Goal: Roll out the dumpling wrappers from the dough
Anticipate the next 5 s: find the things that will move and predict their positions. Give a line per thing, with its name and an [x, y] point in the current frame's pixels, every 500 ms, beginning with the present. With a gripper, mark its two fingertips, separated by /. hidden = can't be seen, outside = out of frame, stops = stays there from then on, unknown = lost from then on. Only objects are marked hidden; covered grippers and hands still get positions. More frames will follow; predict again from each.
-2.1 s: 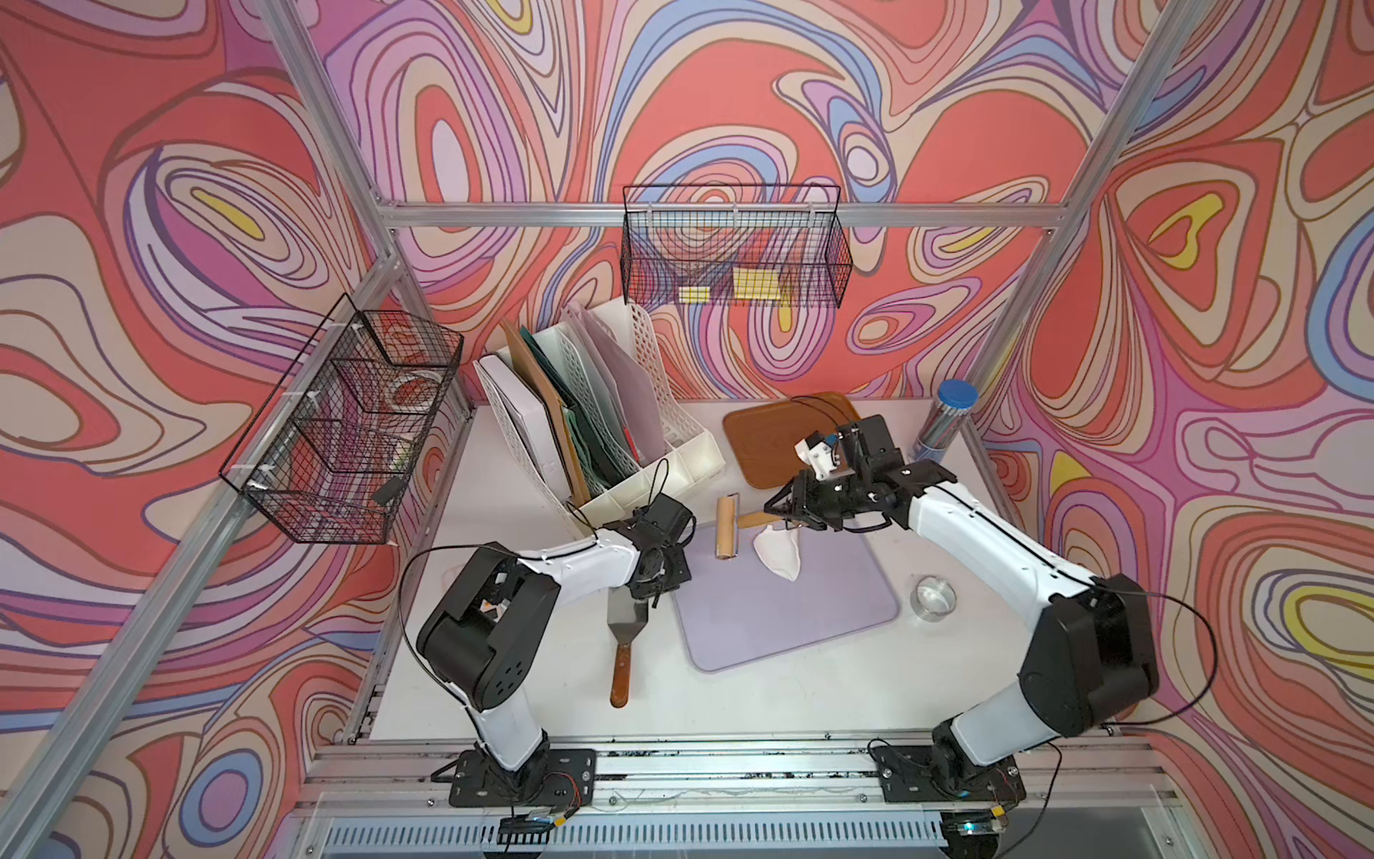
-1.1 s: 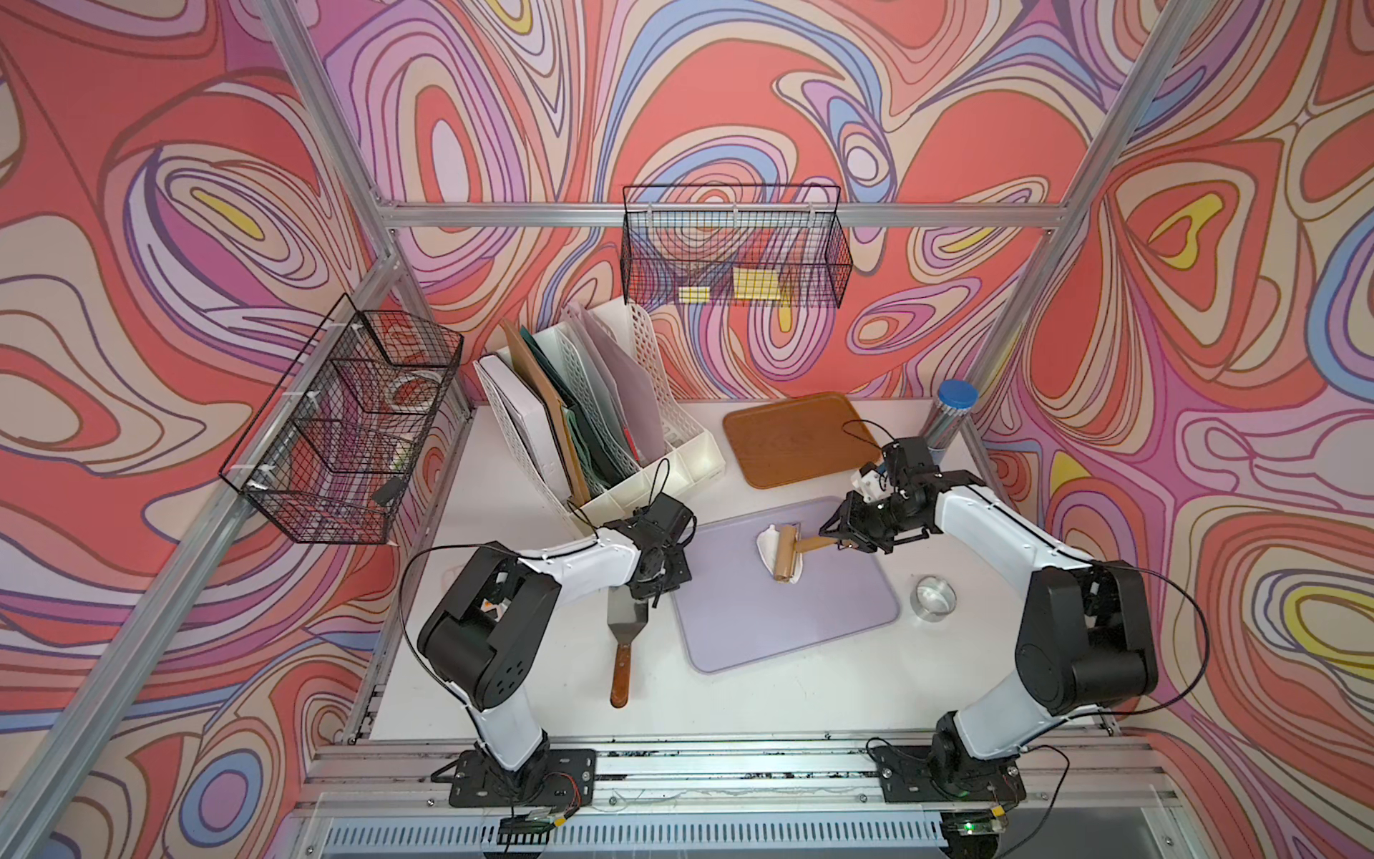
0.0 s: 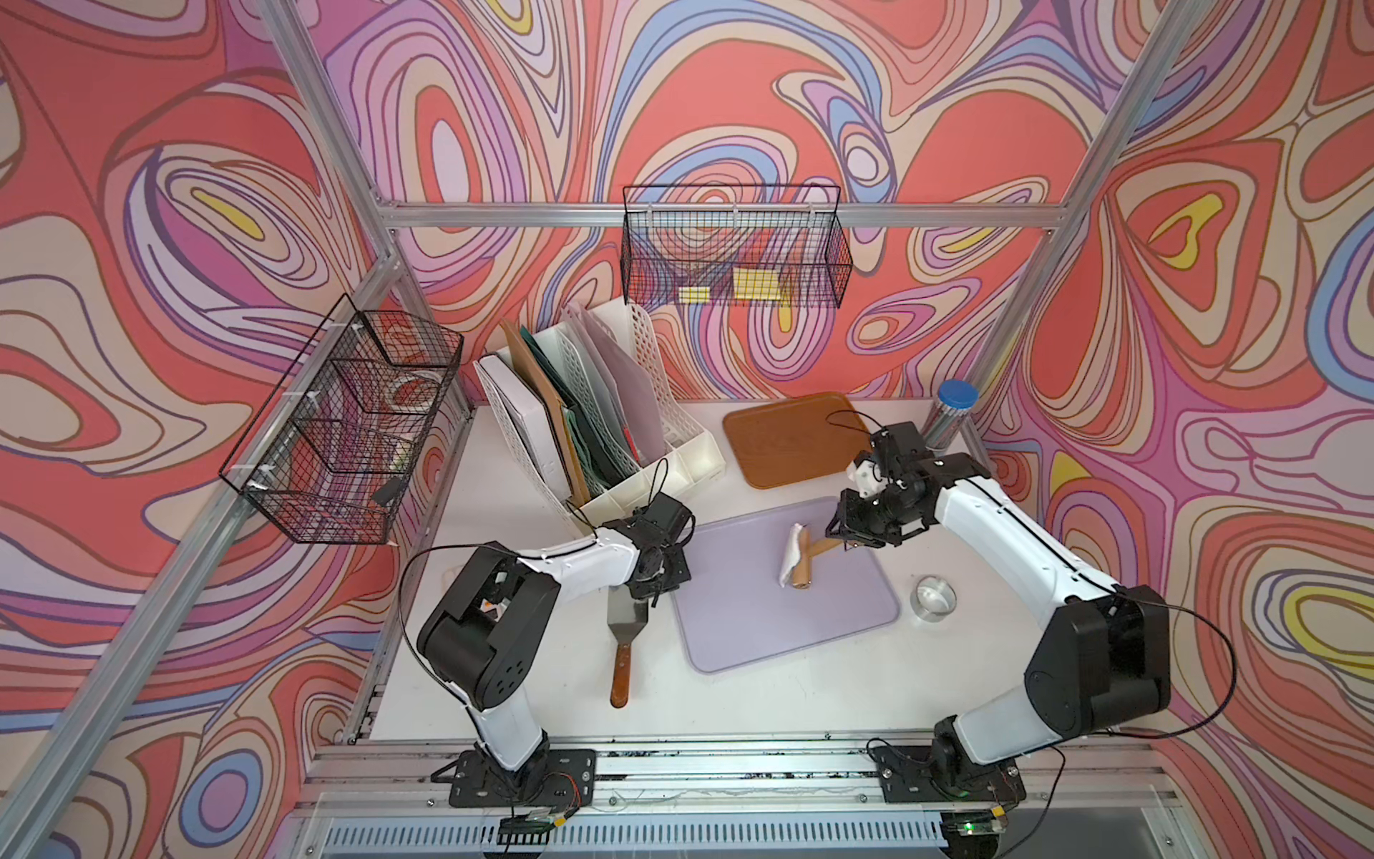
wooden dough roller: [827, 545] [788, 545] [756, 551] [741, 546] [845, 479] [864, 513] [911, 509] [905, 500] stops
white dough: [792, 554] [758, 560] stops
metal ring cutter: [932, 597] [932, 597] [932, 597] [932, 597] [932, 597] [932, 597] [932, 597] [932, 597] [932, 597] [932, 597] [914, 567]
robot's left gripper: [670, 582]/[673, 581] [671, 582]/[673, 581] [671, 582]/[673, 581] [671, 582]/[673, 581] [670, 582]/[674, 580] [649, 562]/[690, 551] [607, 553]/[662, 544] [620, 567]/[673, 560] [666, 559]/[713, 556] [681, 563]/[728, 564] [684, 564]/[731, 565]
robot's right gripper: [827, 533]/[839, 537] [784, 535]/[797, 536] [760, 539]/[771, 542] [746, 533]/[756, 537] [862, 469]/[870, 475] [880, 505]/[888, 514] [925, 504]/[928, 516] [938, 494]/[954, 517] [959, 553]/[980, 572] [947, 596]/[960, 607] [945, 593]/[947, 594]

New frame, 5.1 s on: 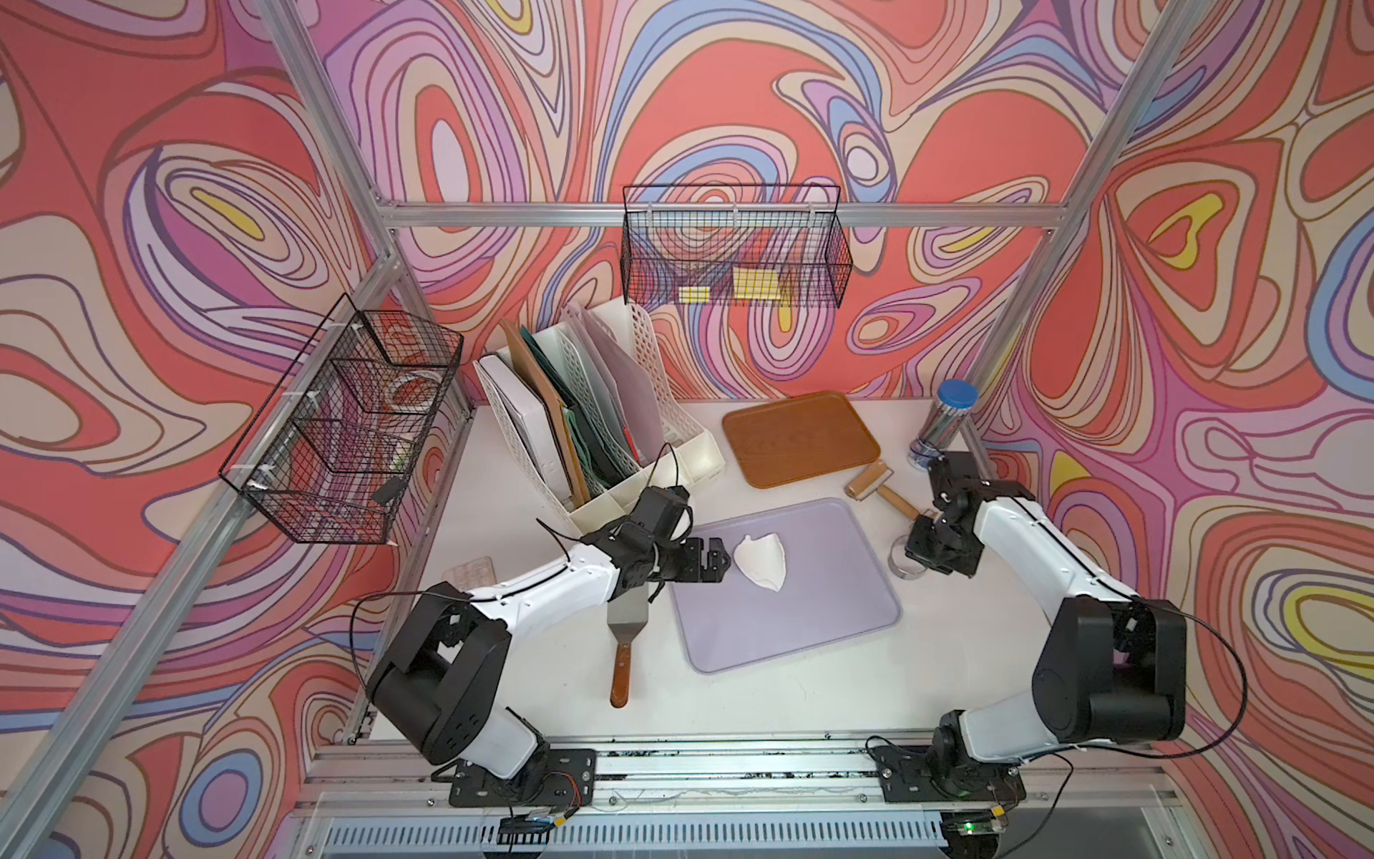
metal ring cutter: [908, 556] [772, 533] [763, 550] [766, 557] stops
robot's left gripper: [682, 563]/[729, 562] [678, 553]/[724, 547] [681, 553]/[723, 544] [687, 559]/[723, 549] [724, 550]/[741, 546] [747, 554]/[754, 552] stops
robot's right gripper: [926, 564]/[928, 565] [783, 541]/[785, 541] [779, 546]/[781, 546] [782, 556]/[784, 556] stops

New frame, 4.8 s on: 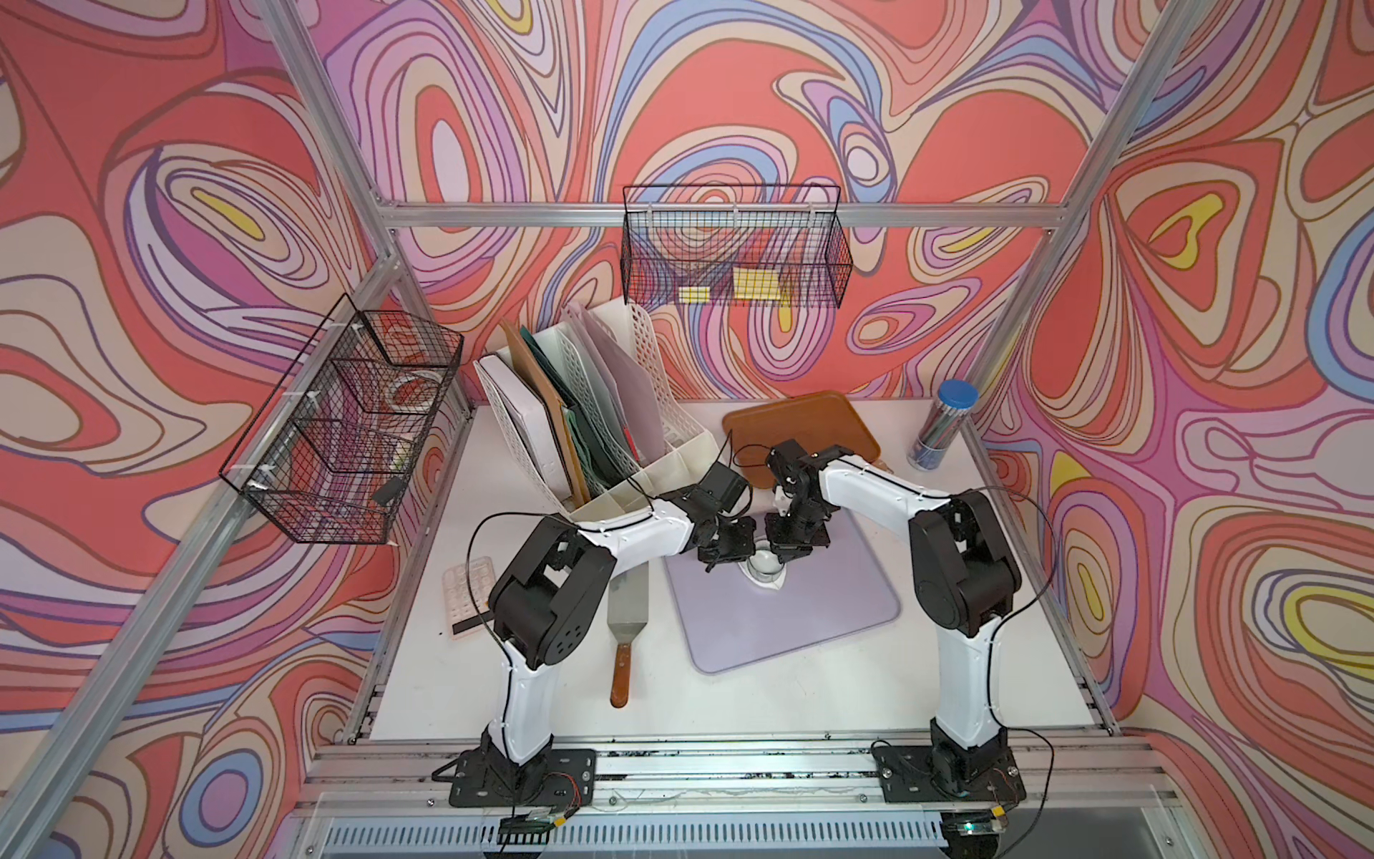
robot's left gripper: [751, 556]/[752, 555] [753, 555]/[754, 555] [745, 555]/[746, 555] [755, 556]/[756, 556] [744, 556]/[745, 556] [743, 553]/[744, 553] [747, 551]/[749, 551] [745, 556]/[746, 556] [754, 546]/[755, 546] [748, 553]/[748, 553] [727, 578]/[745, 576]

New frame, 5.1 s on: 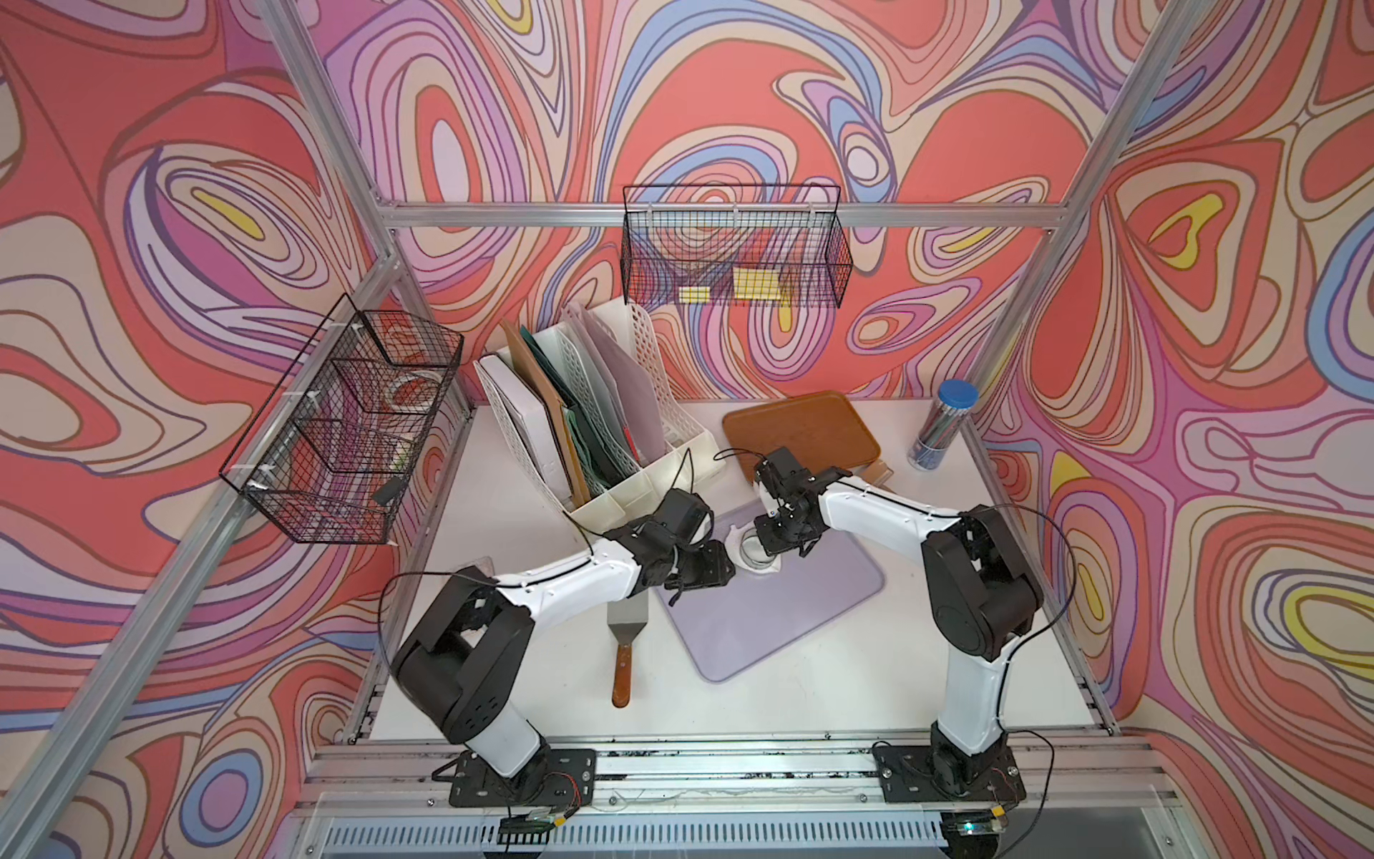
robot's left gripper: [714, 575]/[735, 572] [698, 573]/[725, 570] [709, 564]/[733, 562] [710, 563]/[732, 563] [741, 558]/[742, 558] [724, 561]/[725, 561] [736, 559]/[737, 558] [737, 562]/[738, 561] [729, 562]/[730, 562] [695, 549]/[701, 548] [753, 580]/[755, 580]

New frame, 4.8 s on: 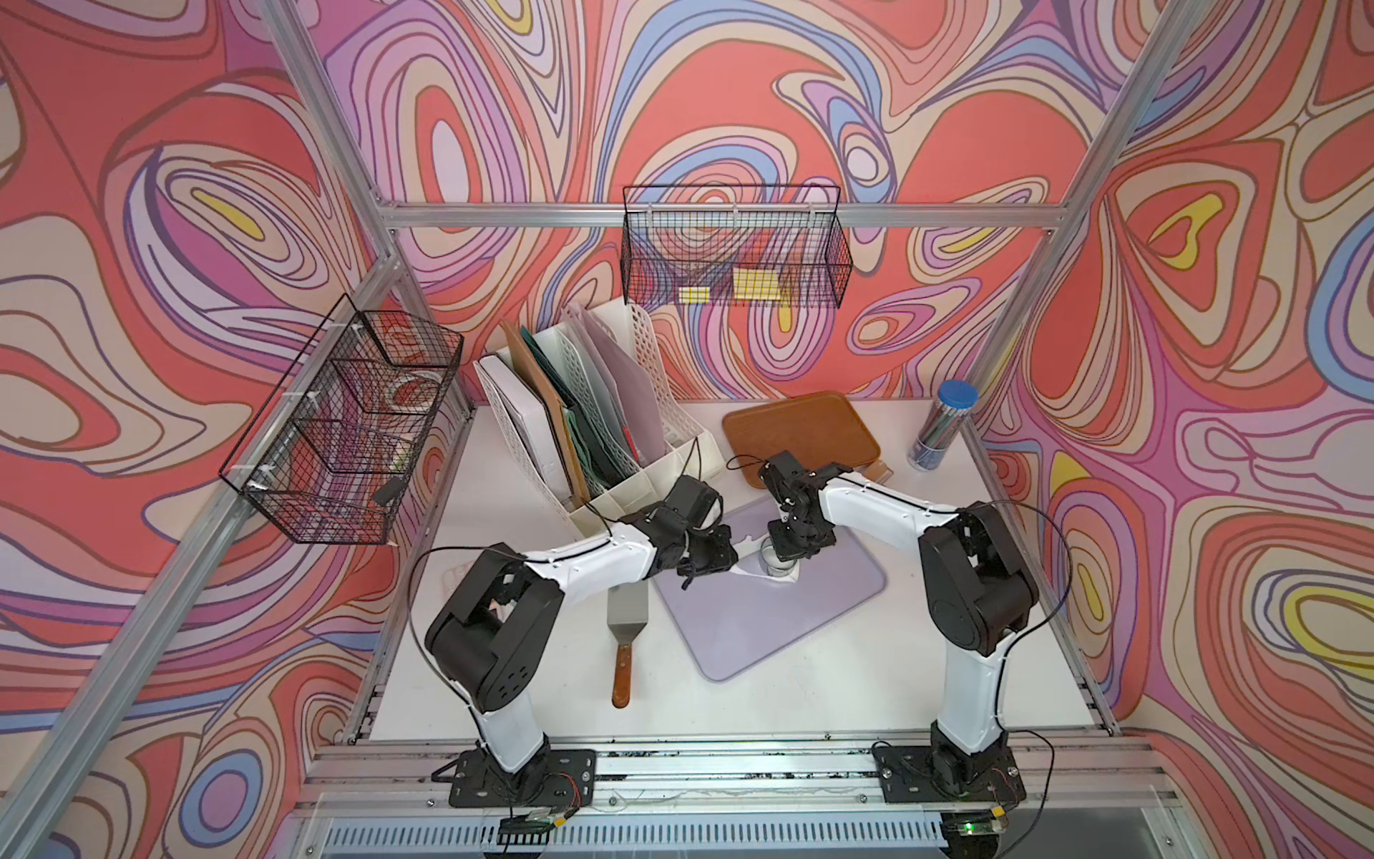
white dough: [764, 560] [771, 563] [771, 563] [771, 563] [765, 565] [755, 568] [745, 572] stops
metal ring cutter: [777, 556] [777, 558] [779, 563] [785, 573] [781, 578] [770, 579] [758, 580] stops
robot's left gripper: [731, 559]/[737, 558] [750, 571]/[752, 571] [736, 545]/[738, 545] [722, 526]/[725, 526] [718, 526]/[724, 525] [723, 546]/[744, 544] [674, 568]/[712, 564] [683, 571]/[718, 568] [697, 550]/[723, 540] [702, 549]/[725, 537] [702, 534]/[724, 522]
robot's right gripper: [795, 553]/[796, 552] [795, 553]/[797, 553] [795, 558]/[797, 557] [798, 565]/[800, 565] [802, 577]/[804, 576] [780, 571]/[783, 570] [764, 566]/[770, 565] [759, 567]/[766, 566] [739, 544]/[761, 540] [708, 539]/[726, 540] [704, 551]/[722, 552]

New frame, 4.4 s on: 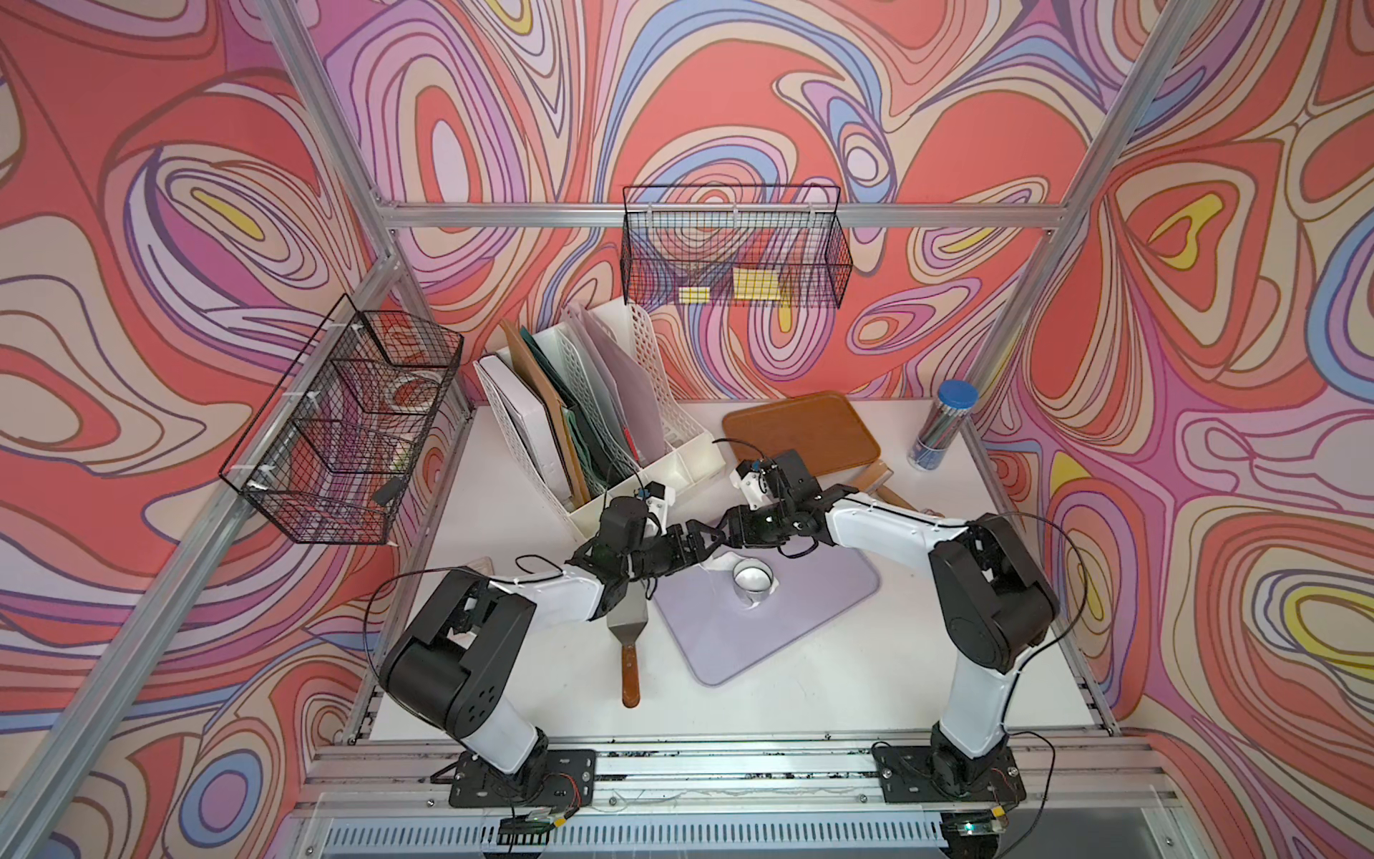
metal ring cutter: [754, 580] [754, 581] [754, 581] [754, 582] [752, 582] [745, 585] [739, 584] [730, 583] [723, 582] [714, 584] [704, 586]
robot's left gripper: [701, 548]/[725, 537] [704, 538]/[726, 526] [698, 518]/[728, 516] [727, 567]/[745, 571] [732, 573]/[736, 574] [724, 572]/[726, 573] [721, 573]/[722, 573] [701, 574]/[703, 574] [701, 574]/[703, 575] [693, 580]/[695, 580] [682, 582]/[684, 583]
robot's right gripper: [712, 537]/[730, 537] [703, 551]/[721, 552] [703, 535]/[725, 534] [790, 530]/[812, 536] [787, 555]/[809, 562] [771, 577]/[786, 582] [758, 575]/[768, 578] [756, 574]/[766, 576] [743, 552]/[744, 552] [740, 570]/[741, 570] [770, 570]/[771, 570]

